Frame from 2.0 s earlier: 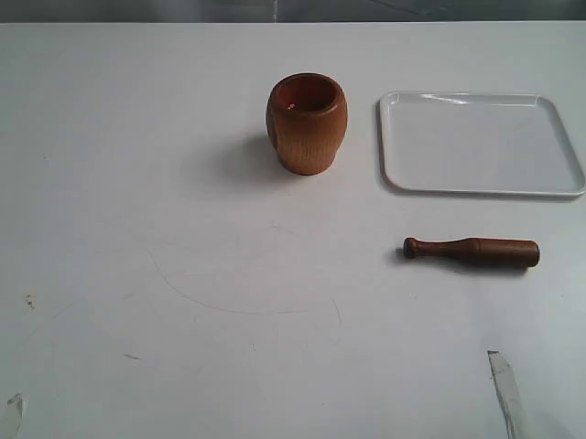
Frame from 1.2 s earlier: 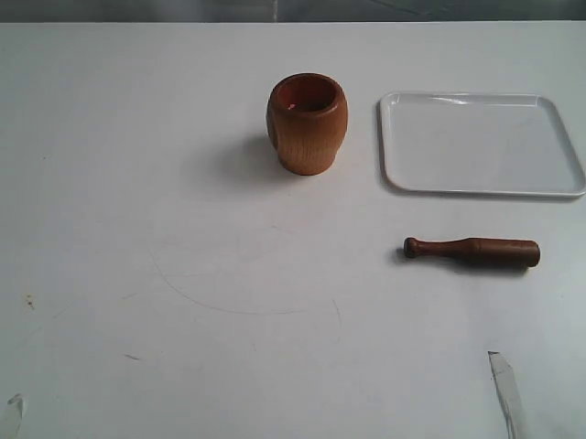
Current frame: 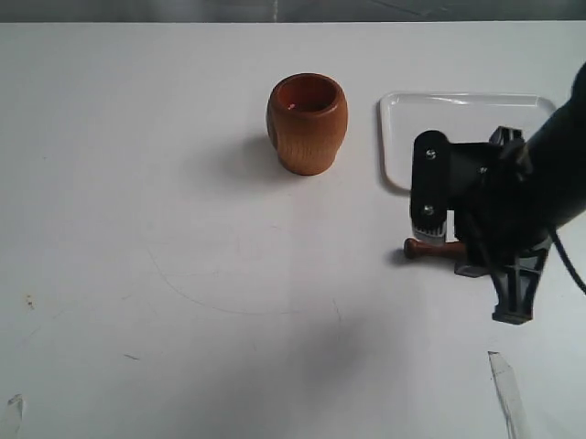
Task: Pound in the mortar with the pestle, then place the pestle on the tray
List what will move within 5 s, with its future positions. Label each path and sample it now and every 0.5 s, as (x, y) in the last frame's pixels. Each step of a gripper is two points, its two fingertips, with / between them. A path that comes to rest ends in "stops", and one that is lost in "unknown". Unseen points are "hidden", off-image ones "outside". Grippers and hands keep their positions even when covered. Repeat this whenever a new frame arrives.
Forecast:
brown wooden pestle: (472, 252) (472, 252) (465, 248) (415, 185) (346, 91) (308, 70) (307, 68) (307, 50) hidden (306, 72) (327, 12)
robot's right gripper: (466, 270)/(466, 237) (437, 276)/(436, 238) (426, 263)/(426, 239) outside (301, 6)/outside (295, 34)/(312, 27) outside (291, 48)/(307, 41) outside (290, 36)/(307, 28) outside

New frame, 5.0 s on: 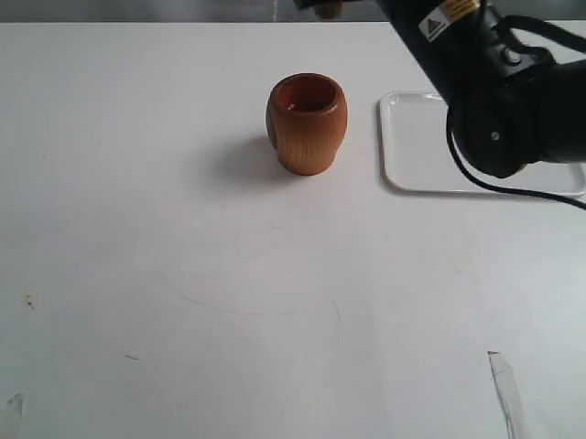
brown wooden pestle: (328, 7) (309, 73) (416, 35) (530, 101) (513, 139) (481, 118) (460, 100) stops
robot's right gripper: outside (298, 35)/(314, 30) outside (498, 131)/(508, 114) (460, 138)/(468, 125) (530, 46)/(544, 38) outside outside outside outside outside

